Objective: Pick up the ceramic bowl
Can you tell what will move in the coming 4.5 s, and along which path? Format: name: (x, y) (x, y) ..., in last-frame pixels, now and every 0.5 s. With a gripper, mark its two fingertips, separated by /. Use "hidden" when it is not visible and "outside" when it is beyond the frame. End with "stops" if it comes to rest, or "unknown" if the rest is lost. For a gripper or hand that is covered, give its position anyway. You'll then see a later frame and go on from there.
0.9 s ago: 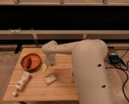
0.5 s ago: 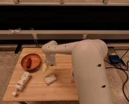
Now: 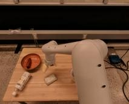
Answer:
orange ceramic bowl with food item: (31, 62) (31, 62) (31, 62) (31, 62) (31, 62) (31, 62) (31, 62) (31, 62) (29, 63) (31, 65)
white plastic bottle: (22, 83) (22, 83) (22, 83) (22, 83) (22, 83) (22, 83) (22, 83) (22, 83) (23, 83) (23, 86)
robot's right gripper: (44, 73)/(55, 66) (44, 73)/(55, 66) (44, 73)/(55, 66) (44, 73)/(55, 66) (42, 67)/(53, 61) (36, 63)/(47, 57) (33, 64)/(44, 57) (34, 64)/(43, 59) (38, 63)/(40, 61) (39, 61)/(40, 60)

